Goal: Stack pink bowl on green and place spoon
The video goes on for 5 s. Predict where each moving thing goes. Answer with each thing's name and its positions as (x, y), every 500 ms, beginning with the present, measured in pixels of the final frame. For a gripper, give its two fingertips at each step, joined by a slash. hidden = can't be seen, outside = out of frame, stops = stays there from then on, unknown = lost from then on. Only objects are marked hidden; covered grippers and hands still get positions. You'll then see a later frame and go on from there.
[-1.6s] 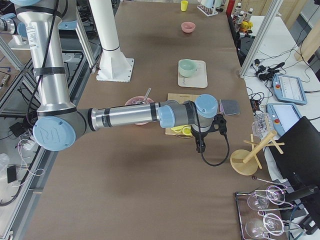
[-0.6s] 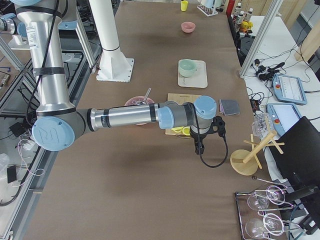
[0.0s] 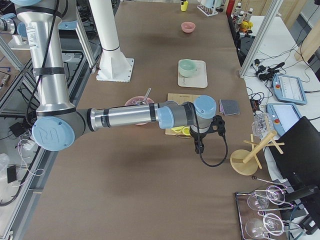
small pink bowl: (188, 27) (188, 27) (188, 27) (188, 27) (188, 27) (188, 27) (188, 27) (193, 29) (199, 33) (194, 46) (189, 58)
left gripper: (182, 4)/(182, 4) (182, 6)/(182, 4) (182, 7)/(182, 5) (183, 12)/(184, 11) (185, 18)/(186, 16) (187, 23)/(188, 21) (187, 23)/(188, 22) (192, 25)/(193, 24) (198, 29)/(198, 28) (193, 42)/(193, 41) (189, 54)/(189, 53)
right gripper: (198, 154)/(198, 151) (198, 153)/(198, 150) (198, 153)/(198, 150) (198, 150)/(198, 147) (198, 148)/(198, 145) (198, 145)/(198, 142) (198, 144)/(198, 141) (198, 129)/(198, 127) (197, 113)/(197, 110) (193, 107)/(193, 105) (189, 103)/(190, 101)

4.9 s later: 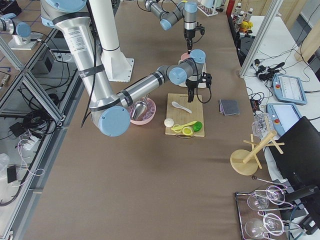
white spoon: (181, 106) (181, 106) (181, 106) (181, 106) (181, 106) (186, 91) (191, 75) (195, 64) (192, 66) stops
left gripper: (189, 54)/(189, 53) (188, 55)/(188, 54) (186, 56)/(186, 55) (188, 56)/(188, 55) (191, 56)/(191, 54) (192, 47)/(192, 45) (193, 39)/(193, 37) (194, 32)/(194, 30) (194, 31)/(194, 29) (192, 27)/(192, 25) (190, 20)/(190, 19)
right gripper: (190, 103)/(190, 101) (188, 104)/(188, 102) (186, 105)/(186, 103) (183, 108)/(184, 106) (182, 110)/(183, 108) (187, 94)/(187, 92) (192, 78)/(192, 76) (195, 66)/(196, 64) (195, 69)/(196, 67) (200, 94)/(201, 91) (212, 138)/(212, 135)

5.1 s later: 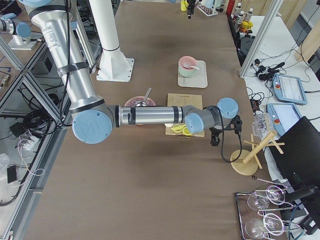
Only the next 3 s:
left gripper: (190, 19)/(190, 17) (187, 16)/(187, 14) (186, 14)/(186, 12) (185, 14)/(185, 12) (184, 14)/(184, 12) (185, 12)/(185, 11) (186, 11)/(186, 10)
right gripper: (214, 146)/(214, 143) (210, 157)/(210, 154) (206, 165)/(206, 162) (206, 166)/(204, 163) stops

